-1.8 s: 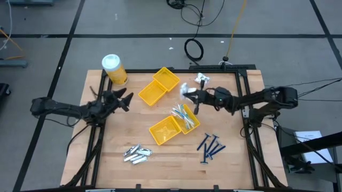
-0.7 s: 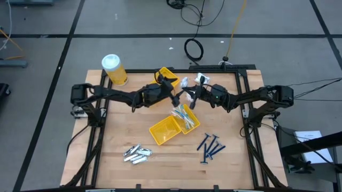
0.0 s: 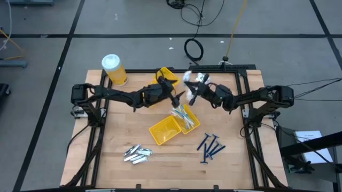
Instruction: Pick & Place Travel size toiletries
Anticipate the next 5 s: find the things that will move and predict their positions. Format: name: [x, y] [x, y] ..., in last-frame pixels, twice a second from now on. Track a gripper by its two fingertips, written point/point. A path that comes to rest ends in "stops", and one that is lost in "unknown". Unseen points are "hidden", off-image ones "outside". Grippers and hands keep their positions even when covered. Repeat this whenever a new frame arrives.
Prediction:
white plastic-wrapped packet: [186, 78] [186, 79] [186, 81] [185, 82] [177, 76] [170, 75] [170, 79] [170, 82] stops
robot's left gripper: [178, 81]/[185, 91] [178, 82]/[185, 93] [178, 83]/[183, 92] [180, 87]/[181, 88] [171, 80]/[171, 81] [164, 81]/[164, 81] [162, 82]/[163, 83] [155, 77]/[163, 80] [168, 78]/[175, 84] [172, 80]/[178, 87] [174, 82]/[179, 89]
robot's right gripper: [184, 82]/[184, 82] [184, 83]/[184, 83] [183, 85]/[183, 85] [183, 86]/[183, 86] [180, 96]/[181, 91] [183, 92]/[186, 85] [183, 92]/[186, 85] [184, 92]/[187, 86] [197, 84]/[202, 80] [199, 86]/[203, 83] [202, 86]/[202, 85]

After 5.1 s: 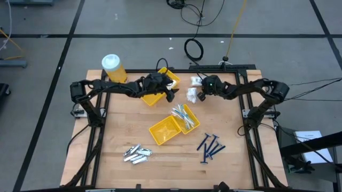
white plastic-wrapped packet: [198, 81] [184, 92] [184, 95] [178, 90] [171, 84] [167, 81] stops
white plastic-wrapped packet: [192, 95] [191, 100] [191, 100] [191, 100] [191, 100] [191, 100] [191, 100] [191, 100] [190, 99] [189, 92] [186, 85]
robot's left gripper: [174, 82]/[179, 89] [177, 87]/[180, 95] [179, 92]/[181, 101] [180, 94]/[180, 97] [168, 81]/[168, 81] [161, 79]/[162, 80] [159, 80]/[163, 84] [161, 75]/[169, 83] [166, 77]/[173, 86] stops
robot's right gripper: [200, 86]/[200, 86] [191, 91]/[191, 91] [192, 93]/[192, 93] [192, 93]/[192, 93] [193, 96]/[194, 91] [194, 92]/[196, 87] [195, 95]/[197, 90] [193, 105]/[195, 100] [193, 101]/[194, 99] [193, 94]/[193, 94] [191, 84]/[191, 84]

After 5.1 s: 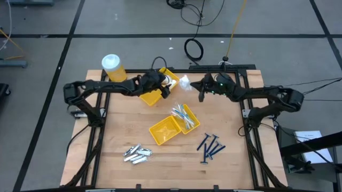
white plastic-wrapped packet: [185, 83] [178, 82] [170, 80] stops
robot's left gripper: [165, 76]/[171, 84] [160, 76]/[166, 83] [160, 76]/[166, 83] [160, 77]/[166, 84] [160, 77]/[165, 85] [164, 74]/[169, 82] [157, 76]/[163, 84] [145, 82]/[151, 87] [148, 87]/[153, 91] stops
robot's right gripper: [190, 84]/[190, 84] [180, 82]/[180, 82] [172, 79]/[172, 79] [173, 77]/[176, 74] [180, 80]/[182, 74] [201, 101]/[201, 93] [209, 105]/[208, 97] [210, 124]/[206, 116] [208, 137]/[206, 129] [207, 143]/[204, 136] [208, 141]/[207, 138]

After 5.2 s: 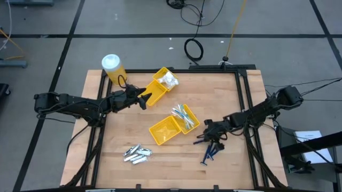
blue disposable razor: [203, 141] [199, 135] [196, 127] [193, 119] [191, 114] [191, 114] [191, 114] hidden hidden hidden hidden
robot's left gripper: [147, 89]/[152, 93] [147, 89]/[152, 94] [162, 99]/[165, 107] [185, 101]/[187, 112] [188, 105]/[189, 116] [190, 107]/[190, 118] [191, 108]/[191, 115] [184, 100]/[184, 100] [152, 90]/[152, 90] [150, 92]/[152, 94] [147, 85]/[156, 91]
robot's right gripper: [207, 140]/[207, 139] [202, 136]/[202, 136] [192, 115]/[192, 114] [190, 112]/[190, 112] [190, 113]/[190, 112] [190, 113]/[190, 112] [190, 113]/[190, 113] [190, 117]/[190, 110] stops

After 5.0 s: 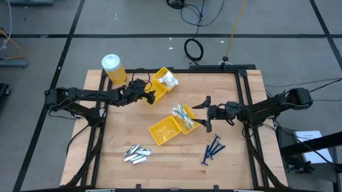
blue disposable razor: [213, 144] [213, 144] [213, 144] [206, 128] [206, 131] [206, 130] [206, 129] [206, 129] [206, 129] [206, 129] [204, 126]
blue disposable razor: [214, 149] [214, 149] [214, 149] hidden [221, 140] stops
robot's left gripper: [147, 85]/[156, 91] [155, 82]/[163, 90] [157, 87]/[165, 95] [157, 87]/[165, 95] [157, 87]/[165, 96] [157, 87]/[165, 96] [157, 87]/[165, 96] [157, 87]/[165, 96] [157, 87]/[165, 96] [157, 88]/[164, 96] [158, 93]/[165, 102]
robot's right gripper: [191, 119]/[191, 108] [206, 135]/[206, 126] [214, 143]/[214, 134] [210, 130]/[212, 121] [210, 129]/[210, 120] [205, 130]/[204, 121] [207, 134]/[207, 125] [202, 122]/[206, 114] [206, 131]/[206, 122] [212, 131]/[212, 128] [210, 130]/[210, 130]

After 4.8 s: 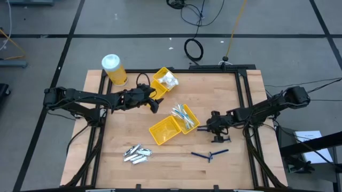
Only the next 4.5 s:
blue disposable razor: [206, 130] [200, 119] [202, 113] [201, 114] [201, 113] [199, 109] hidden hidden hidden hidden
robot's left gripper: [157, 90]/[164, 99] [166, 94]/[172, 103] [187, 100]/[190, 114] [198, 105]/[199, 120] [199, 109]/[200, 116] [198, 106]/[198, 108] [169, 87]/[169, 88] [153, 90]/[153, 90] [150, 88]/[154, 92] [151, 84]/[159, 91]
robot's right gripper: [211, 130]/[211, 129] [199, 120]/[199, 119] [199, 113]/[199, 112] [198, 113]/[198, 113] [198, 113]/[198, 113] [198, 115]/[198, 110] [198, 119]/[199, 108] [198, 118]/[199, 108] [198, 118]/[199, 108] [198, 124]/[198, 114]

